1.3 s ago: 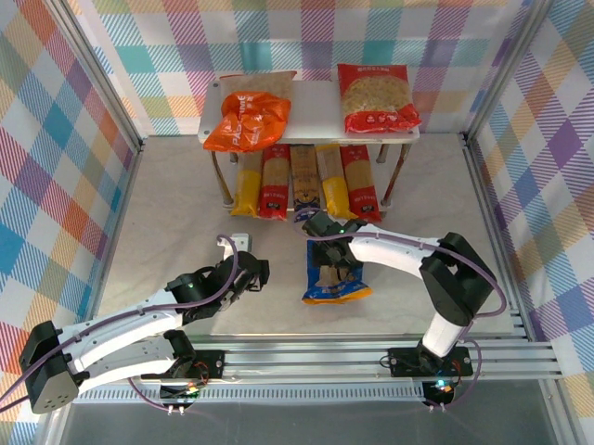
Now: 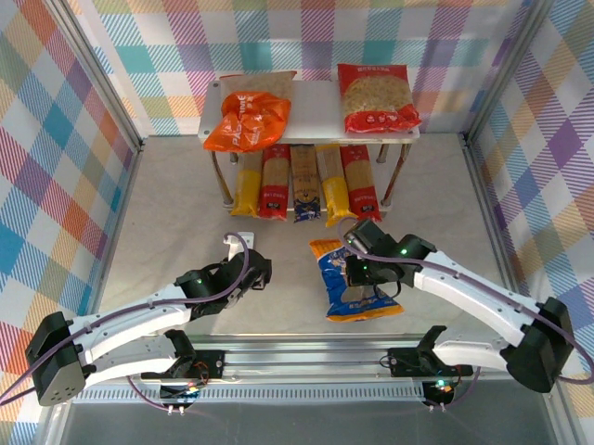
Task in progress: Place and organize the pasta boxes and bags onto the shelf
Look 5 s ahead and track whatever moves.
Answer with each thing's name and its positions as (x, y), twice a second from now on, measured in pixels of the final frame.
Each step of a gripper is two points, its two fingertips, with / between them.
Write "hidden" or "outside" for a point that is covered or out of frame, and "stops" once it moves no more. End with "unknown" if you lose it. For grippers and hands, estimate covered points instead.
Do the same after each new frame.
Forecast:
blue and orange pasta bag: (355, 280) (351, 253) (325, 180) (284, 98) (302, 62) (321, 57) (314, 76) (314, 82) (316, 88) stops
robot's left gripper: (245, 261)/(264, 262) (245, 261)/(265, 262) (247, 256)/(267, 257) (241, 254)/(262, 255) (229, 253)/(251, 254) (225, 254)/(247, 254) (223, 253)/(246, 253) (222, 253)/(245, 253) (225, 247)/(248, 247) (241, 222)/(264, 224) (232, 216)/(256, 217)
robot's right gripper: (352, 274)/(354, 274) (351, 248)/(353, 248) (329, 172)/(331, 171) (291, 92)/(293, 91) (308, 55)/(310, 55) (320, 53)/(323, 53) (314, 68)/(316, 68) (308, 76)/(316, 74) (287, 76)/(317, 70) (300, 56)/(337, 47) (362, 152)/(400, 145)

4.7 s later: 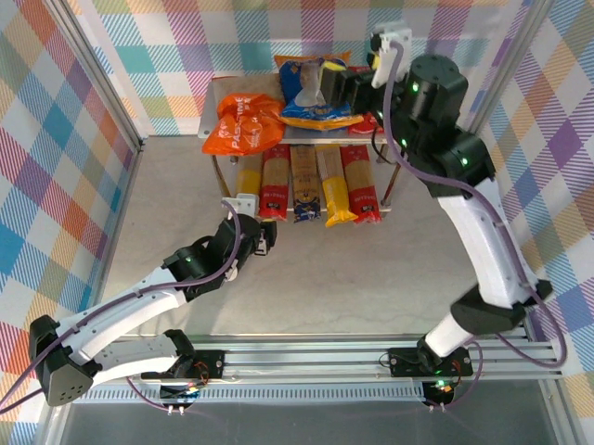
robot's left gripper: (245, 218)/(268, 221) (211, 221)/(237, 220) (170, 232)/(206, 222) (180, 226)/(212, 221) (192, 221)/(224, 219) (165, 228)/(196, 217) (174, 226)/(204, 217) (189, 223)/(221, 220) stops
robot's right gripper: (328, 66)/(367, 57) (395, 188)/(435, 187) (394, 221)/(434, 223) (398, 233)/(435, 240) (397, 225)/(430, 234) (407, 219)/(438, 232) (407, 215)/(437, 228) (406, 216)/(435, 227) (408, 219)/(438, 228) (398, 211)/(429, 215) (397, 214)/(428, 216)

